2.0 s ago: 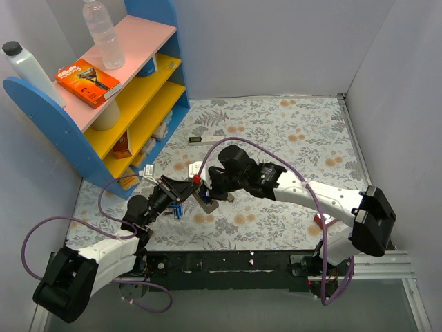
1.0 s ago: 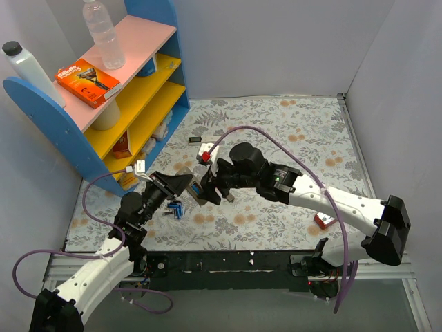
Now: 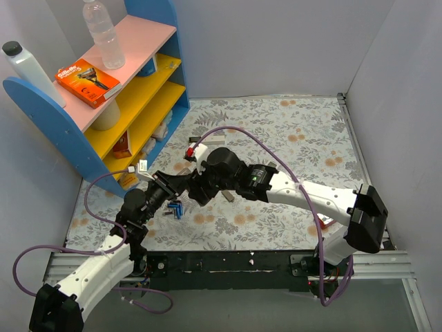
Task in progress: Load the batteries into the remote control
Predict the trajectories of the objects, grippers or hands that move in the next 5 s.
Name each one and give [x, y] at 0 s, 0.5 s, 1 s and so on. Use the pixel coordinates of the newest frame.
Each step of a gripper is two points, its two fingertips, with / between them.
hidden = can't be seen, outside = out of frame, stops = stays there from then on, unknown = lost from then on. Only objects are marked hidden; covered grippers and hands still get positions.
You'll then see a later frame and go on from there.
grey remote control: [192, 187] [192, 187] [192, 187] [190, 187] [182, 182] [165, 184] [157, 185] stops
blue battery: hidden hidden hidden hidden [187, 186] [171, 189] [163, 191] stops
robot's left gripper: [190, 176]/[192, 175] [190, 176]/[192, 175] [189, 177]/[191, 175] [189, 178]/[191, 176] [178, 170]/[180, 169] [153, 173]/[156, 173] stops
robot's right gripper: [188, 196]/[197, 184] [186, 196]/[195, 185] [190, 192]/[193, 189] [187, 196]/[194, 188] [192, 184]/[210, 166] [202, 181]/[219, 171] [185, 203]/[195, 197] [180, 205]/[185, 202] [179, 205]/[182, 203] [182, 206]/[185, 204] [200, 207]/[203, 204]

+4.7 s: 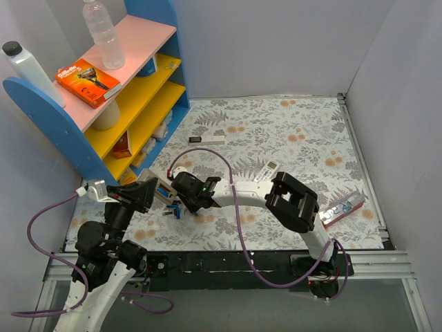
grey remote control: [157, 186] [161, 187] [165, 188] [175, 190] [188, 191] [193, 190] [194, 191] [193, 190] [193, 191] [196, 194] [200, 197]
blue battery: [162, 192] [166, 193] [170, 194] [179, 196] [191, 197] [196, 197] [197, 197] [196, 197] [197, 197] [199, 200] [201, 202]
blue battery: [194, 212] hidden hidden hidden hidden hidden [198, 193] [196, 193] [197, 194] [200, 197] [204, 201]
robot's left gripper: [151, 175]/[155, 176] [151, 175]/[155, 176] [152, 175]/[156, 176] [170, 179]/[173, 179] [185, 180]/[188, 180] [190, 178]/[192, 179] [191, 178]/[193, 179] [191, 179]/[193, 179] [192, 180]/[193, 180] [193, 181]/[195, 181] [199, 185]/[200, 185]
robot's right gripper: [191, 206]/[193, 204] [201, 208]/[205, 205] [206, 209]/[207, 208] [217, 198]/[218, 198] [214, 183]/[215, 183] [201, 188]/[202, 187] [197, 187]/[197, 186] [196, 190]/[197, 189] [195, 193]/[198, 188] [199, 196]/[204, 185] [204, 207]/[206, 190]

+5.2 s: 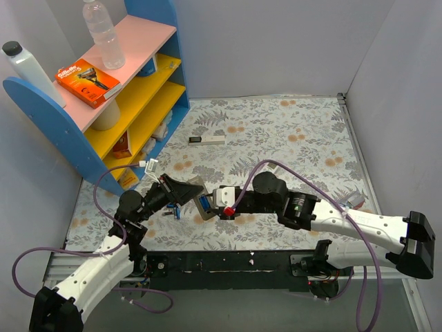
grey remote control: [202, 198] [204, 201] [204, 202] [204, 201] [201, 199] [199, 196] [195, 194] [191, 198] stops
blue battery: [203, 203] [204, 207] [204, 207] [204, 207] [203, 205] [201, 202] [198, 200] [194, 203] stops
blue battery: [205, 203] [206, 206] [207, 207] [207, 206] [205, 204] [203, 201] [200, 199] [196, 201] stops
robot's left gripper: [201, 185]/[202, 186] [204, 188]/[205, 189] [204, 189]/[205, 190] [204, 189]/[205, 190] [202, 187]/[203, 188] [199, 184]/[201, 185] [193, 183]/[195, 183] [187, 187]/[190, 186] [187, 191]/[190, 190] stops
robot's right gripper: [205, 208]/[205, 197] [203, 204]/[203, 198] [203, 203]/[203, 201] [202, 202]/[202, 202] [201, 200]/[201, 200] [203, 206]/[203, 206] [209, 213]/[211, 197] [229, 196]/[241, 182] [228, 200]/[240, 188] [228, 201]/[237, 193] [229, 200]/[232, 197]

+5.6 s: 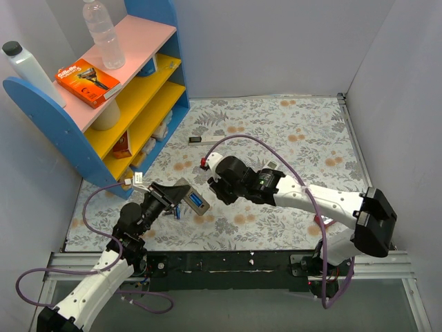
grey remote control: [192, 196] [192, 192] [193, 190] [194, 191] [194, 190] [195, 190] [196, 191] [197, 189] [197, 189] [198, 192] [198, 195]
blue battery: [195, 201] [195, 197] hidden hidden hidden hidden hidden [200, 192] [200, 192] [200, 196] [201, 199]
blue battery: [197, 199] [197, 195] hidden hidden hidden hidden hidden [202, 190] [202, 190] [202, 194] [203, 197]
grey battery cover: [214, 189] hidden hidden hidden hidden hidden hidden hidden [264, 215] [266, 216] [268, 216]
robot's right gripper: [218, 196]/[222, 192] [207, 198]/[210, 194] [201, 197]/[205, 192] [202, 197]/[205, 192] [201, 196]/[204, 192] [201, 197]/[204, 192] [197, 200]/[205, 188] [206, 194]/[221, 181] [209, 192]/[223, 183] [250, 200]/[267, 195] [260, 216]/[276, 210]

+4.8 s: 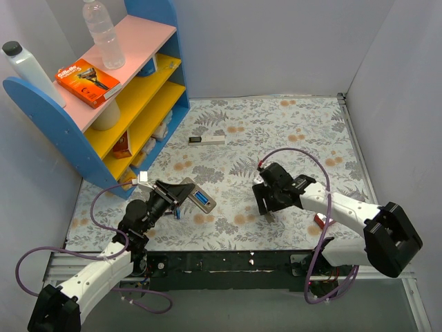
grey battery cover: [268, 216] hidden hidden hidden [247, 203] [246, 202] [241, 199] [229, 193] [215, 188] hidden hidden
robot's right gripper: [260, 211]/[276, 206] [254, 222]/[269, 217] [232, 213]/[244, 208] [237, 207]/[247, 197] [251, 209]/[257, 202] [251, 208]/[255, 202] [251, 207]/[253, 204] [232, 192]/[235, 188] [218, 193]/[221, 188] [207, 196]/[210, 191] [208, 197]/[211, 192]

